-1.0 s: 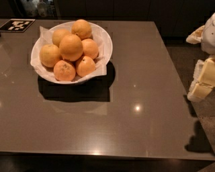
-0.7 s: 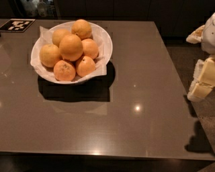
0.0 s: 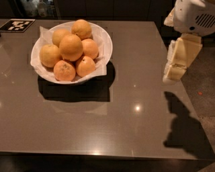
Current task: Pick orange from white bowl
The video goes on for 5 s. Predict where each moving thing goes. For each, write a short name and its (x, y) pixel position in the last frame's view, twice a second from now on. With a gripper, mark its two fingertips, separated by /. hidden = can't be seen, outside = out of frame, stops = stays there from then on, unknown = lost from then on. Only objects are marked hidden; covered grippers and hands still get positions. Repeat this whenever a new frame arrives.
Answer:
robot gripper: (170, 82)/(171, 70) (152, 75)/(155, 62) (141, 69)/(143, 57) (123, 62)/(126, 50) (107, 57)/(110, 46) (92, 54)/(94, 42) (83, 52)/(84, 40) (78, 51)/(79, 37) (76, 50)/(76, 36) (74, 52)/(73, 36) (72, 54)/(71, 37)

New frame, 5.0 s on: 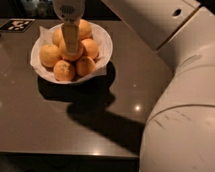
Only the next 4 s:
large orange: (71, 48) (71, 48) (71, 48) (71, 48) (71, 48) (71, 47) (66, 48) (77, 47) (83, 48)
robot gripper: (72, 54)/(71, 37) (72, 57)/(71, 39) (73, 60)/(71, 41) (73, 62)/(71, 43) (75, 60)/(72, 44) (74, 60)/(71, 44) (70, 62)/(69, 45) (81, 64)/(82, 44) (88, 69)/(89, 47)

